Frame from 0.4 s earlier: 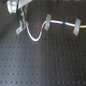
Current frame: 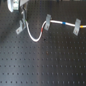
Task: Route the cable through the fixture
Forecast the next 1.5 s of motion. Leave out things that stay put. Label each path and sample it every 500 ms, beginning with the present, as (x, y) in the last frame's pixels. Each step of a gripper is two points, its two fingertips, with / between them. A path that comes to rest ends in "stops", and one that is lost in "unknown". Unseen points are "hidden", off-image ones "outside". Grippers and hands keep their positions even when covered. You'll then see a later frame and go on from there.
robot gripper: (25, 20)/(26, 20) (22, 17)/(24, 16) (21, 16)/(23, 15) (22, 18)/(24, 18)

